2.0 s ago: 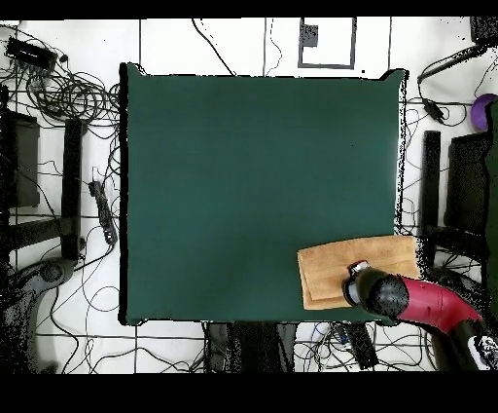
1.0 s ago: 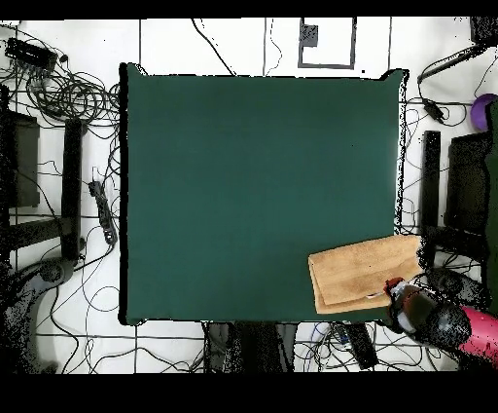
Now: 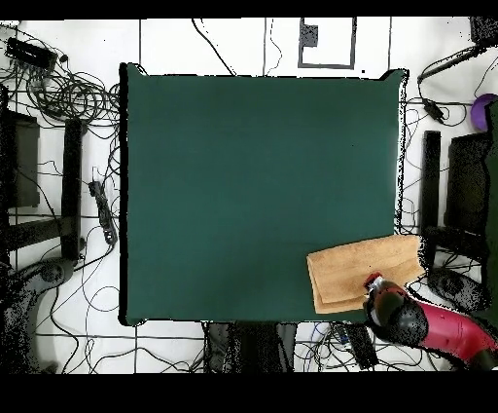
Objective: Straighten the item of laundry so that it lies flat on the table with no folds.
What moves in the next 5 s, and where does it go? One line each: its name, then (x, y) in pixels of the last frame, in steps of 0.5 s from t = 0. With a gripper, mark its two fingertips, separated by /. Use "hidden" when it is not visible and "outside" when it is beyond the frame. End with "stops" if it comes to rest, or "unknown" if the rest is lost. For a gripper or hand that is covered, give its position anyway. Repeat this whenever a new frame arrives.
orange towel: (366, 274) (366, 274) (366, 274) (363, 267) (360, 262) (352, 258) (352, 255) (353, 252) (355, 249) (356, 247) (357, 246)
gripper: (373, 277)/(383, 288) (375, 279)/(375, 279) (374, 279)/(374, 279) (370, 271)/(370, 271) (355, 254)/(355, 254) (345, 240)/(345, 240) (347, 225)/(347, 225) (353, 213)/(353, 213) (355, 205)/(355, 205) (355, 200)/(355, 200) (356, 190)/(356, 190)

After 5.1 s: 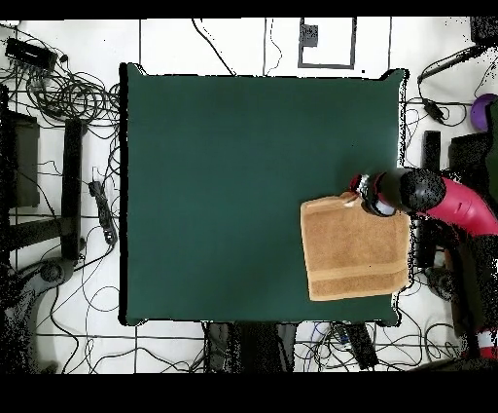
orange towel: (357, 245) (356, 238) (351, 235) (356, 217) (356, 210) stops
gripper: (355, 189)/(357, 190) (344, 177)/(356, 183) (341, 166)/(354, 171) (358, 149)/(374, 153) (368, 132)/(385, 136) (359, 123)/(376, 128) (313, 159)/(323, 172) (318, 187)/(326, 200) (322, 206)/(330, 219) (320, 205)/(332, 214) (310, 193)/(321, 201)

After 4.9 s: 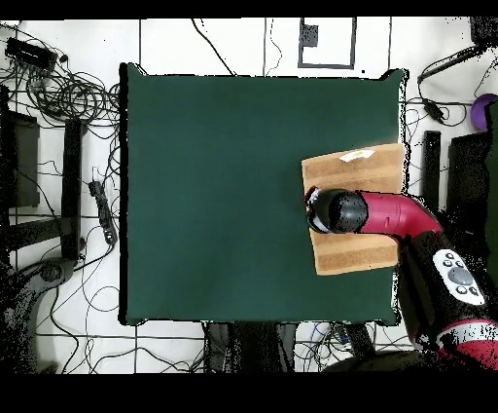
gripper: (311, 195)/(323, 203) (309, 191)/(321, 199) (315, 191)/(315, 191) stops

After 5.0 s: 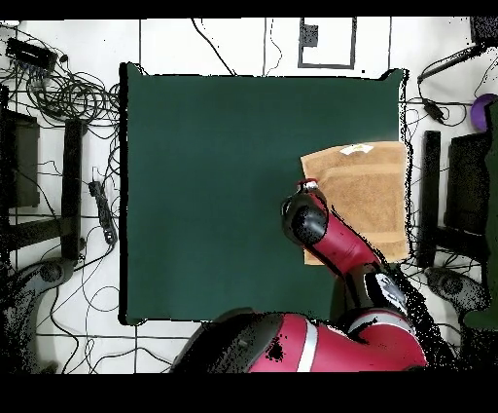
orange towel: (356, 203) (345, 202) (327, 200) (321, 200) (314, 199) (314, 199) (302, 197) (296, 196) stops
gripper: (316, 191)/(316, 191) (304, 190)/(304, 190) (280, 194)/(280, 194) (279, 192)/(280, 193) (271, 178)/(273, 192) (273, 177)/(272, 191) (264, 173)/(260, 187) (261, 172)/(255, 185) (252, 174)/(245, 187) (253, 176)/(246, 188) (247, 200)/(242, 214)

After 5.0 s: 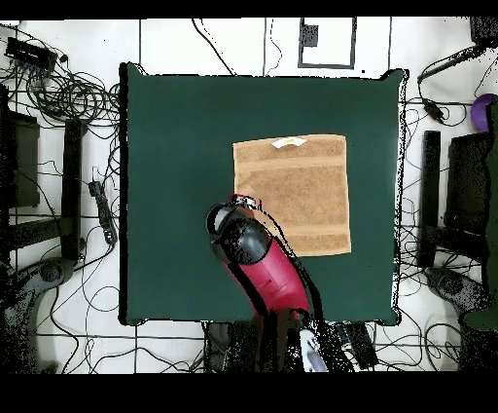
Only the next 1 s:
gripper: (243, 205)/(238, 220) (316, 214)/(317, 230) (391, 232)/(398, 245)

